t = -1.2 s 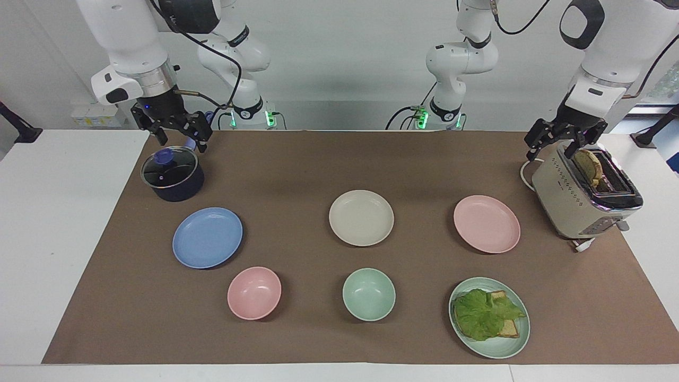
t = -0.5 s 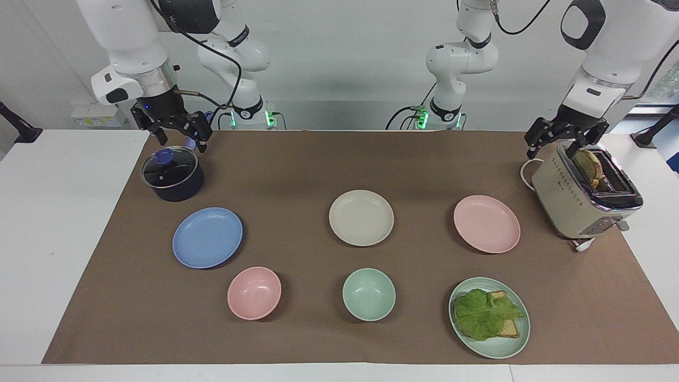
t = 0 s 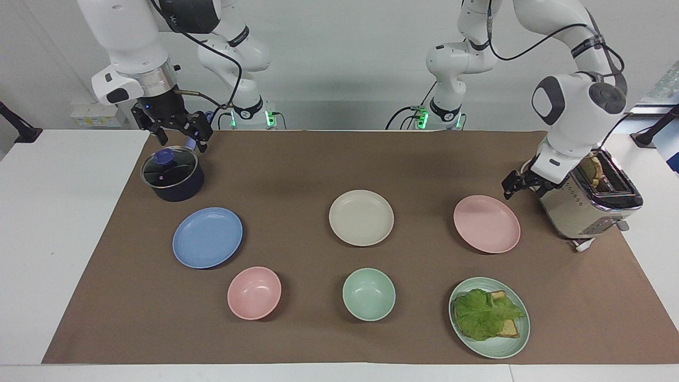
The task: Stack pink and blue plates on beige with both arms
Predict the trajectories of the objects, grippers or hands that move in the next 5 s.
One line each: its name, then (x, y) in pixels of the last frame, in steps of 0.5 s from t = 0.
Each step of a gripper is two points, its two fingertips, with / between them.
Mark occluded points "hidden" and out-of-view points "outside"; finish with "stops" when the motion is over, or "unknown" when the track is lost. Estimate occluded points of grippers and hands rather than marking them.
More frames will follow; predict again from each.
pink plate: (487, 224) (487, 224) (486, 223) (481, 212) (464, 206) (413, 207) (369, 218) (362, 216) stops
blue plate: (207, 237) (207, 237) (207, 237) (207, 237) (207, 237) (207, 237) (207, 237) (207, 237) (207, 237) (208, 236) (223, 229)
robot's left gripper: (509, 195)/(539, 193) (500, 213)/(526, 209) (497, 211)/(520, 206) (505, 208)/(508, 207) (511, 186)/(512, 186) (436, 192)/(437, 191) (400, 209)/(402, 208) (397, 210)/(417, 206) (481, 201)/(509, 196) (520, 180)/(556, 177) (526, 175)/(562, 173)
robot's right gripper: (166, 142)/(202, 149) (166, 142)/(203, 149) (166, 142)/(202, 149) (166, 142)/(202, 149) (165, 143)/(201, 150) (138, 167)/(174, 169) (142, 212)/(173, 211) (158, 234)/(184, 233) (167, 235)/(187, 234) (179, 236)/(181, 236) (183, 228)/(184, 228)

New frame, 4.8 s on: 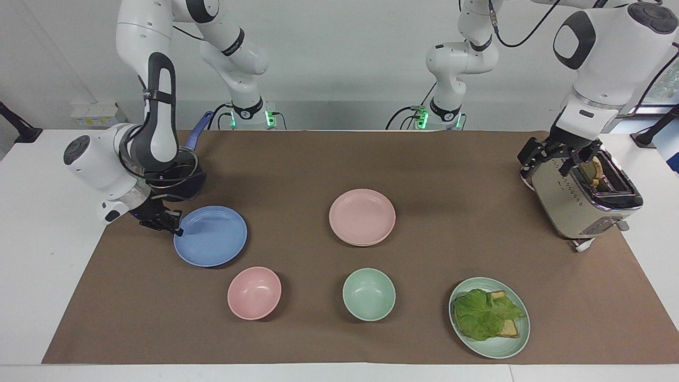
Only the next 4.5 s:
blue plate: (210, 236) (254, 216) (329, 213) (355, 216) (361, 217) stops
robot's right gripper: (179, 234)/(180, 233) (224, 213)/(225, 212) (305, 206)/(306, 206) (325, 208)/(326, 208) (332, 210)/(334, 211) (320, 203)/(342, 206) (256, 188)/(284, 195) (184, 157)/(216, 163) (162, 134)/(199, 140) (163, 136)/(200, 142)

